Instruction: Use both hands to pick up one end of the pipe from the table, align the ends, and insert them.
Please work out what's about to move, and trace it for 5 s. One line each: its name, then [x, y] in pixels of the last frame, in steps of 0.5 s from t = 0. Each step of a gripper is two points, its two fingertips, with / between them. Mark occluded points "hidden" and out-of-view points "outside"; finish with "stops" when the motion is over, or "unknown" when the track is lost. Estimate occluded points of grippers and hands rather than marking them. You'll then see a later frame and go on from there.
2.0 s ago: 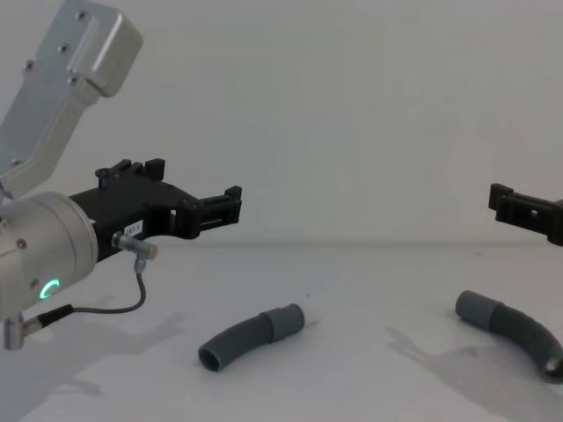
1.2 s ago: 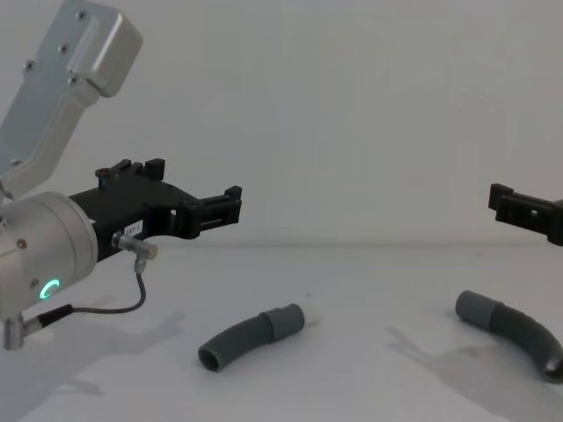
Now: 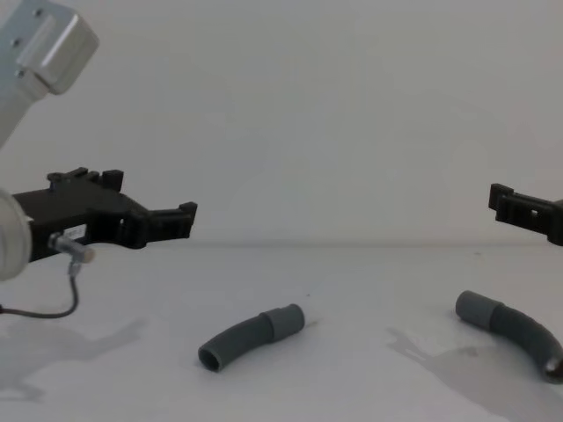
gray hose with white connector: [257, 333] [257, 333] [257, 333] [257, 333] [257, 333] [257, 333] [257, 333] [256, 333] [254, 330] [250, 325] [247, 323]
robot's left gripper: [116, 175]/[186, 209] [123, 183]/[183, 224] [162, 185]/[216, 229] [189, 217]/[241, 256] [206, 248]/[256, 286] [219, 271]/[267, 309] [233, 289]/[280, 325] [240, 299]/[286, 332] [252, 308]/[278, 326] [256, 311]/[273, 324] [256, 311]/[273, 324]
robot's right gripper: [499, 203]/outside [499, 203]/outside [499, 203]/outside [499, 203]/outside [499, 203]/outside [499, 203]/outside [499, 203]/outside [499, 203]/outside [499, 203]/outside [499, 203]/outside [487, 231]/[561, 210]

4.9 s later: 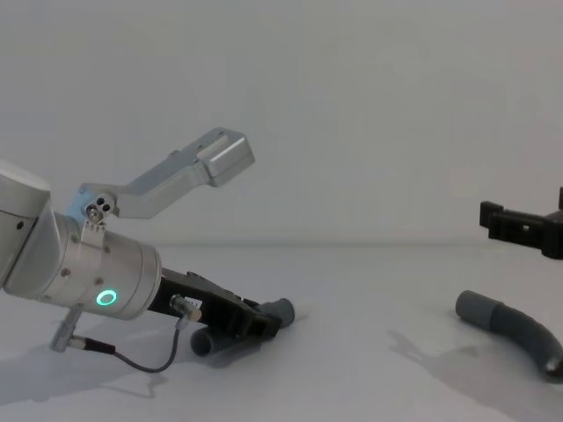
gray hose with white connector: [247, 323] [247, 323] [247, 323] [247, 323] [247, 323] [247, 323] [247, 323] [247, 323] [248, 320] [251, 302] [253, 263]
gray hose with gray socket: [516, 331] [516, 331] [516, 331] [516, 331] [516, 331] [516, 331] [516, 331] [515, 331] [516, 324] [524, 284] [537, 233]
robot's left gripper: [256, 311]/[273, 324] [256, 311]/[274, 324] [257, 311]/[274, 324] [257, 311]/[274, 324] [257, 311]/[274, 324] [256, 311]/[274, 324] [256, 311]/[274, 324] [256, 312]/[273, 324] [256, 312]/[274, 324] [261, 288]/[278, 301] [261, 245]/[276, 262]
robot's right gripper: [489, 222]/outside [493, 271]/[561, 246] [508, 294]/outside [500, 316]/[560, 290] [490, 330]/[548, 305] [486, 339]/[545, 316] [490, 343]/[541, 325] [504, 340]/[529, 331] [510, 339]/[526, 333] [517, 291]/[534, 284] [540, 237]/[556, 227]

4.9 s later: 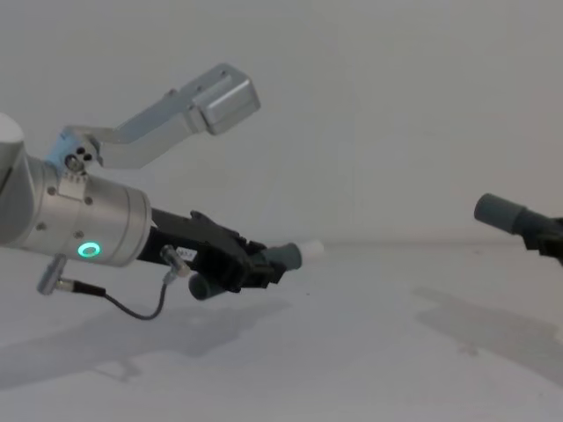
gray hose with white connector: [253, 266] [251, 247] [254, 231] [278, 224] [282, 228] [281, 229] [284, 229] [287, 228] [292, 227] [298, 227] [303, 229]
gray hose with gray socket: [537, 232] [537, 239] [531, 248] [502, 266] [491, 266] [483, 266] [484, 265] [486, 264] [491, 258] [497, 251] [497, 245]
robot's left gripper: [262, 253]/[278, 269] [259, 228]/[271, 247] [267, 215]/[276, 236] [295, 208]/[301, 232] [301, 212]/[305, 237] [301, 213]/[304, 238] [303, 213]/[307, 238] [305, 213]/[309, 238] [310, 211]/[315, 236] [316, 211]/[320, 236] [322, 213]/[326, 238]
robot's right gripper: [534, 243]/[550, 235] [551, 242]/[561, 227] [529, 263]/[536, 244] [496, 282]/[500, 261] [482, 282]/[485, 260] [472, 281]/[476, 259] [468, 280]/[471, 259] [475, 278]/[479, 257] [481, 273]/[485, 252] [487, 267]/[491, 246] [487, 260]/[491, 239]

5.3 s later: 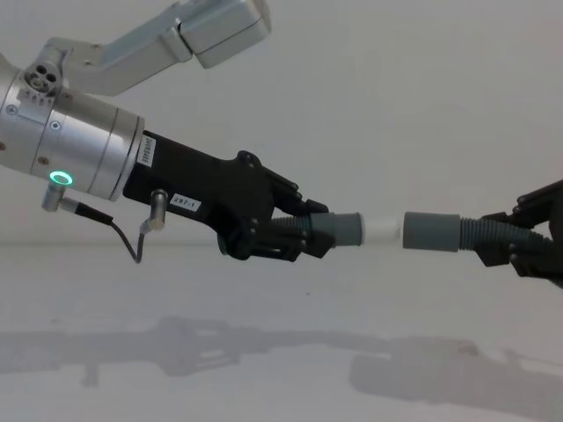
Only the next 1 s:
gray hose with gray socket: [495, 240] [486, 234] [479, 234]
robot's right gripper: [484, 255]/[489, 234] [475, 247]/[479, 226] [464, 244]/[468, 223]

